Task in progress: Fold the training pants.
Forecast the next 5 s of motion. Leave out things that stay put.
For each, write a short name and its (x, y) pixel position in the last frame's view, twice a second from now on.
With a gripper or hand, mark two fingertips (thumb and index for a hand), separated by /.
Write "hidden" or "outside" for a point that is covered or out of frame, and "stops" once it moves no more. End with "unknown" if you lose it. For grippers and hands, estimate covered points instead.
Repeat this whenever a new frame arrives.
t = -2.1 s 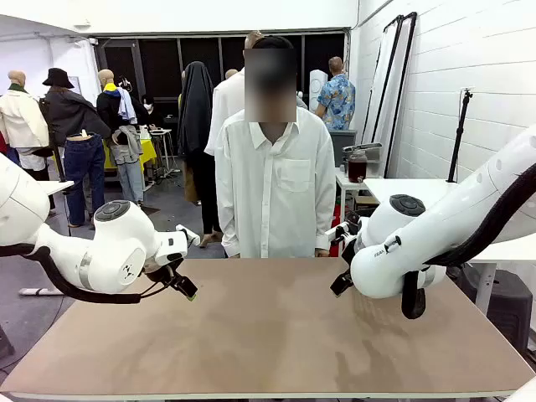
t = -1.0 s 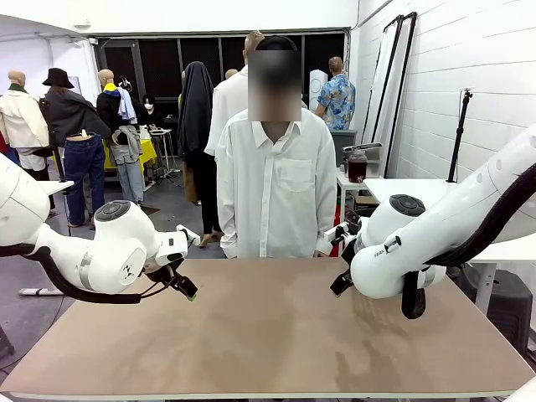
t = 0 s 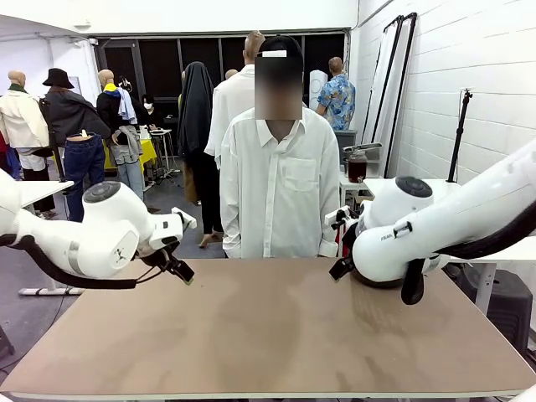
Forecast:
gray training pants: hidden hidden (384, 247) (384, 247) (384, 247) (384, 247) (384, 247) (384, 248) (387, 238) (385, 210) (347, 173)
hand on the left: outside outside (257, 264)/(253, 276) (261, 259)/(255, 272) (267, 250)/(258, 265) (305, 240)/(300, 252) (365, 229)/(367, 235) (392, 232)/(398, 235) (391, 218)/(398, 220) (384, 181)/(391, 180) (340, 145)/(345, 147)
hand on the right: (320, 266)/(323, 277) (323, 265)/(326, 277) (326, 264)/(329, 276) (327, 264)/(329, 275) (325, 263)/(328, 275) (325, 261)/(328, 273) (326, 259)/(329, 271) (327, 257)/(329, 269) (328, 256)/(331, 268) (329, 255)/(332, 268) (328, 236)/(329, 251)
robot's left gripper: (190, 283)/(168, 270) (184, 263)/(161, 250) (181, 247)/(157, 235) (181, 238)/(156, 225) stops
robot's right gripper: (357, 267)/(334, 280) (360, 244)/(336, 258) (366, 232)/(342, 245) (367, 220)/(343, 233) stops

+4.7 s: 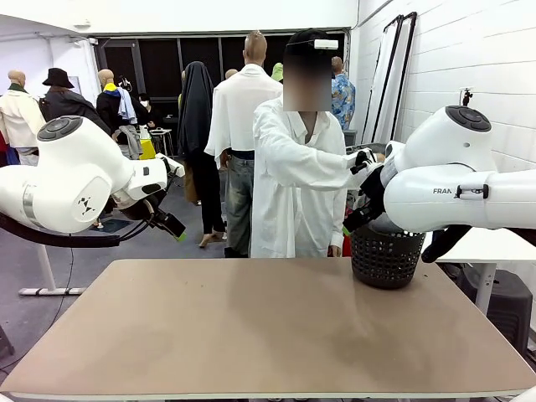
gray training pants: (382, 195) (324, 159) (272, 162) (259, 188) (265, 195) (266, 192) (266, 184) (264, 193) (259, 199) (266, 199) (281, 210)
hand on the left: (381, 164)/(388, 162) (312, 133)/(317, 137) (260, 138)/(264, 144) (240, 165)/(241, 170) (247, 156)/(253, 159) (253, 130)/(261, 132) (249, 105)/(255, 109) (256, 89)/(262, 96) (253, 87)/(259, 96) (239, 105)/(241, 114) (255, 146)/(255, 152)
hand on the right: (329, 255)/(332, 268) (328, 223)/(326, 240) (304, 195)/(299, 214) (285, 178)/(279, 192) (282, 166)/(276, 178) (279, 160)/(274, 171) (279, 154)/(274, 162) (280, 150)/(275, 158) (278, 156)/(279, 165) (286, 146)/(290, 155) (287, 142)/(283, 151)

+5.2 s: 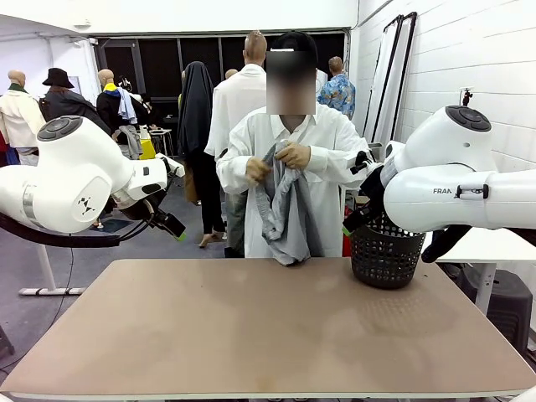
gray training pants: (287, 217) (282, 227) (276, 238) (279, 243) (281, 245) (282, 247) (283, 253) (284, 259) (282, 244) (273, 166) (275, 179)
hand on the left: (268, 166)/(270, 171) (257, 161)/(255, 167) (246, 156)/(241, 163) (242, 160)/(239, 168) (246, 158)/(243, 168) (250, 159)/(248, 167) (250, 174)/(248, 182) (250, 189)/(247, 197) (242, 174)/(239, 183) (212, 66)/(207, 80) (212, 68)/(209, 84)
hand on the right: (284, 145)/(276, 156) (302, 165)/(296, 176) (321, 186)/(317, 197) (318, 187)/(317, 206) (316, 196)/(316, 208) (331, 195)/(328, 209) (328, 200)/(327, 212) (326, 205)/(326, 215) (327, 179)/(328, 188) (340, 56)/(338, 71) (328, 63)/(330, 78)

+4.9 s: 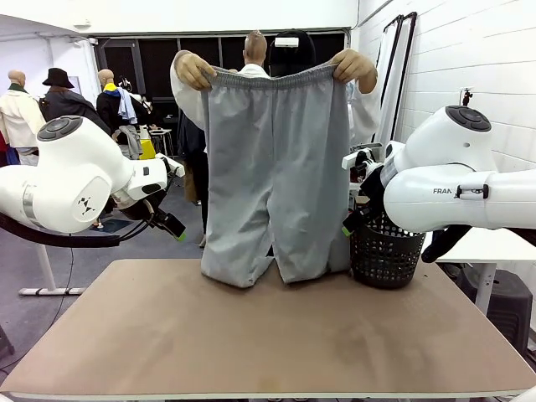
gray training pants: (277, 179) (268, 181) (271, 203) (276, 205) (286, 205) (295, 204) (285, 208) (276, 195) (269, 174) (268, 165) (270, 180)
hand on the left: (215, 73)/(209, 85) (197, 47)/(213, 76) (247, 100)/(237, 108) (267, 106)/(262, 112) (268, 102)/(264, 114) (277, 120)/(268, 127) (281, 115)/(276, 128) (281, 91)/(275, 106) (281, 58)/(273, 73) (274, 49)/(264, 62) (272, 70)/(266, 79)
hand on the right: (332, 61)/(335, 75) (314, 69)/(309, 88) (298, 101)/(290, 117) (290, 109)/(277, 123) (295, 109)/(284, 120) (296, 108)/(293, 117) (293, 112)/(289, 121) (298, 154)/(291, 166) (295, 222)/(285, 236) (303, 244)/(297, 256) (298, 166)/(291, 176)

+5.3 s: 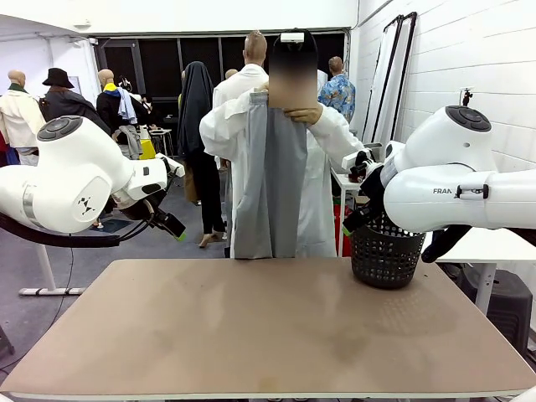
gray training pants: (272, 192) (271, 205) (261, 208) (259, 209) (258, 210) (258, 213) (264, 213) (269, 215) stops
hand on the left: (271, 86)/(269, 93) (260, 111)/(253, 123) (265, 117)/(259, 127) (270, 118)/(264, 127) (268, 121)/(264, 132) (273, 127)/(270, 141) (282, 128)/(279, 144) (286, 130)/(283, 146) (289, 137)/(287, 152) stops
hand on the right: (291, 106)/(283, 114) (283, 116)/(277, 124) (276, 119)/(269, 126) (274, 116)/(266, 125) (295, 145)/(291, 155) (324, 199)/(323, 208) (338, 235)/(335, 245) outside (348, 246)/(345, 255) (345, 246)/(341, 254) (342, 246)/(338, 254)
robot's left gripper: (182, 237)/(157, 224) (182, 237)/(157, 224) (182, 237)/(157, 224) (182, 237)/(157, 224) (182, 237)/(157, 224) (182, 237)/(157, 224) (182, 237)/(157, 224) (182, 237)/(157, 224) (182, 237)/(157, 224) (181, 237)/(159, 220) (175, 239)/(166, 214)
robot's right gripper: (371, 218)/(346, 232) (371, 218)/(346, 232) (371, 218)/(346, 232) (371, 218)/(346, 232) (371, 218)/(346, 232) (371, 218)/(346, 232) (371, 218)/(346, 232) (371, 218)/(346, 232) (371, 218)/(346, 232) (367, 216)/(346, 233) (363, 211)/(351, 235)

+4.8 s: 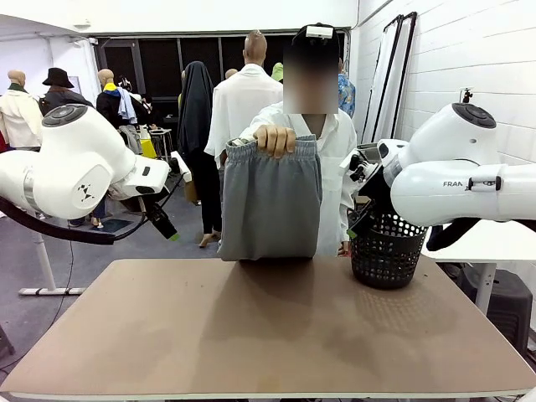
robot's left gripper: (176, 237)/(161, 215) (173, 242)/(169, 217) (173, 242)/(169, 216) (173, 241)/(172, 216) (187, 244)/(190, 218) (189, 243)/(193, 217) (200, 242)/(203, 215) (211, 237)/(215, 211) (221, 233)/(223, 207) (231, 233)/(234, 207) (235, 232)/(237, 206)
robot's right gripper: (365, 212)/(350, 234) (361, 213)/(352, 237) (361, 212)/(352, 237) (350, 212)/(345, 237) (340, 210)/(337, 235) (337, 209)/(334, 233) (334, 207)/(331, 232) (327, 210)/(325, 234) (319, 205)/(318, 228) (315, 205)/(314, 229) (310, 201)/(310, 224)

